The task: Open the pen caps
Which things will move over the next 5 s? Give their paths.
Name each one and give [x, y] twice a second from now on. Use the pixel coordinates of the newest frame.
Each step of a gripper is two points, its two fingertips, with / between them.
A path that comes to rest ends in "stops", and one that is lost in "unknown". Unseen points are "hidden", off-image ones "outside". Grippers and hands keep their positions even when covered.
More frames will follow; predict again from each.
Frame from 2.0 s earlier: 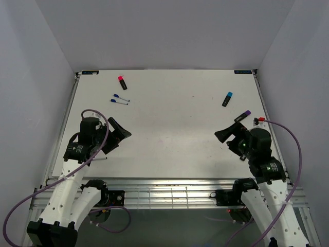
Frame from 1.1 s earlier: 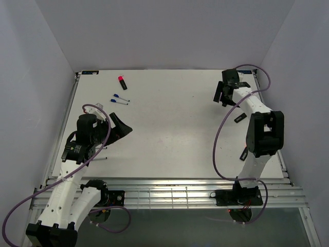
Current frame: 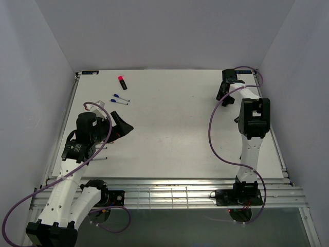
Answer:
black highlighter with blue tip: [227, 100] [219, 105] [186, 127] [173, 140] [168, 144] [168, 143] [167, 143] [167, 144] [168, 140] [168, 136] [172, 156]
blue highlighter cap: hidden hidden [183, 118] [168, 132] [163, 136] [164, 134] [163, 135] [162, 136] [164, 132] [164, 127] [153, 112]
robot's left gripper: [120, 132]/[132, 127] [124, 133]/[136, 128] [148, 131]/[156, 125] [162, 134]/[168, 129] [163, 132]/[167, 128] [164, 134]/[167, 131] [164, 133]/[166, 132] [164, 134]/[165, 133] [164, 127]/[166, 126] [163, 123]/[164, 122] [153, 110]/[154, 109]
robot's right gripper: [221, 101]/[228, 104] [220, 106]/[223, 107] [186, 134]/[189, 133] [173, 145]/[175, 143] [169, 148]/[172, 147] [168, 147]/[171, 145] [167, 147]/[170, 145] [164, 143]/[165, 142] [164, 139]/[168, 137] [165, 133]/[169, 132] [168, 156]/[170, 154]

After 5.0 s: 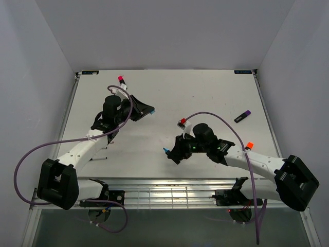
black highlighter with blue tip: [173, 157] [184, 140] [187, 133] [183, 131] [182, 130] [184, 128] [189, 127] [192, 126] stops
blue highlighter cap: [152, 111] [164, 114] [173, 108] [173, 111] [176, 111] [184, 109] [186, 109] stops
robot's left gripper: [153, 109]/[154, 108] [165, 113]/[167, 112] [174, 108]/[175, 107] [174, 112]/[175, 111] [171, 113]/[175, 110] [167, 115]/[173, 112] [162, 124]/[168, 120] [161, 121]/[167, 117] [161, 122]/[167, 118] [163, 119]/[169, 115] [165, 118]/[171, 114]
robot's right gripper: [168, 156]/[171, 154] [181, 139]/[185, 138] [184, 132]/[188, 132] [180, 129]/[184, 129] [179, 129]/[182, 128] [181, 128]/[185, 127] [188, 125]/[192, 125] [190, 125]/[194, 125] [189, 126]/[201, 125] [227, 110]/[241, 115] [236, 115]/[248, 122]

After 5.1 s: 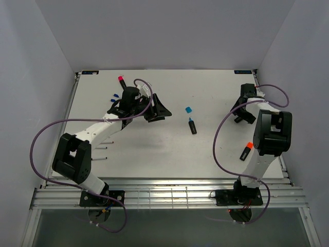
black highlighter with purple tip: [242, 117] [235, 116] [204, 120] [178, 130] [174, 132] [171, 133] [169, 133] [170, 133] [171, 133] [179, 136] [184, 128]
purple highlighter cap: hidden hidden hidden [174, 122] [170, 124] [168, 125] [166, 125] [167, 125] hidden [156, 108] [165, 109]
robot's left gripper: [165, 118]/[171, 114] [165, 118]/[171, 115] [164, 120]/[171, 116] [169, 121]/[175, 117] [168, 124]/[175, 120] [170, 123]/[172, 121] [169, 122]/[171, 121] [169, 123]/[171, 122] [166, 117]/[168, 116] [158, 107]/[159, 106] [167, 108]/[169, 107]
robot's right gripper: [236, 116]/[248, 122] [238, 117]/[239, 118] [198, 118]/[201, 118] [175, 133]/[178, 132] [172, 134]/[175, 133] [170, 134]/[173, 132] [167, 134]/[171, 133] [165, 135]/[168, 133] [169, 134]/[173, 132] [173, 137]/[176, 136] [181, 132]/[185, 131]

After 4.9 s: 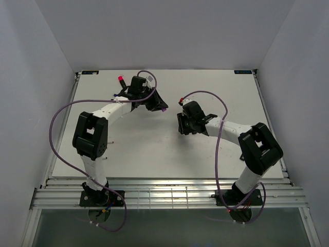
purple highlighter cap: [163, 109] [172, 110] [175, 111] [177, 112] [183, 111] [185, 111] stops
black highlighter with orange tip: [246, 153] hidden hidden [246, 153] [246, 153] [246, 153] [246, 153] [246, 153] [245, 151] [236, 144] [221, 133]
orange highlighter cap: hidden hidden hidden hidden hidden [250, 145] hidden hidden hidden hidden [221, 124]
robot's left gripper: [165, 108]/[167, 107] [173, 110]/[175, 109] [177, 112]/[178, 111] [178, 111]/[180, 110] [179, 112]/[184, 108] [174, 117]/[180, 113] [172, 108]/[178, 104] [171, 117]/[178, 112] [174, 119]/[181, 115] [170, 120]/[178, 117] [162, 117]/[168, 113]
robot's right gripper: [179, 130]/[183, 129] [181, 132]/[185, 131] [182, 130]/[187, 128] [181, 128]/[187, 126] [194, 107]/[202, 107] [226, 119]/[237, 125] [244, 133]/[254, 142] [243, 147]/[252, 156] [242, 151]/[249, 157] [244, 149]/[247, 151] [219, 132]/[223, 133]

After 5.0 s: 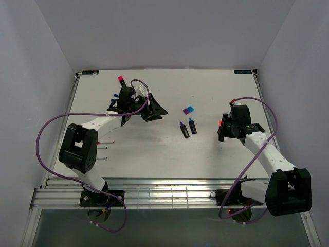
black highlighter with orange tip: [221, 133] [186, 133] [173, 129] [171, 130] [170, 128] [170, 127] [169, 127] [168, 133] [173, 139] [179, 135] [181, 133]
orange highlighter cap: [221, 123] [182, 124] [169, 120] [167, 121] hidden hidden [164, 119] [161, 116] [162, 110] [169, 113] [171, 116]
robot's left gripper: [162, 117]/[168, 113] [170, 118]/[176, 113] [172, 118]/[175, 116] [171, 119]/[173, 117] [170, 120]/[172, 118] [170, 120]/[171, 119] [167, 117]/[169, 116] [163, 114]/[164, 113] [163, 108]/[164, 107] [172, 113]/[174, 112] [174, 117]/[175, 116]
robot's right gripper: [219, 132]/[223, 133] [184, 133]/[187, 132] [171, 128]/[174, 127] [168, 129]/[171, 128] [168, 127]/[171, 126] [167, 128]/[170, 127] [167, 126]/[171, 124] [164, 135]/[167, 134] [169, 136]/[172, 135] [176, 138]/[180, 137] [179, 134]/[183, 133]

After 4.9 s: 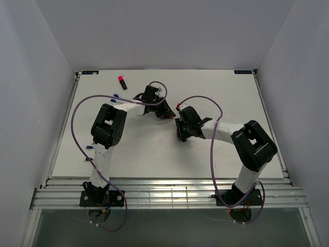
orange highlighter cap: [171, 116] [172, 115] [178, 113] hidden [179, 113] hidden hidden hidden hidden hidden hidden
robot's left gripper: [173, 117]/[175, 116] [174, 115]/[176, 114] [173, 115]/[179, 110] [159, 106]/[165, 101] [133, 88]/[141, 82] [124, 85]/[132, 81] [118, 82]/[127, 78] [119, 81]/[128, 78] [118, 82]/[127, 80] [117, 86]/[125, 83] [120, 85]/[123, 84]
robot's right gripper: [179, 135]/[183, 134] [180, 132]/[184, 131] [181, 131]/[185, 130] [178, 127]/[184, 124] [164, 104]/[171, 101] [170, 121]/[177, 117] [173, 126]/[180, 122] stops

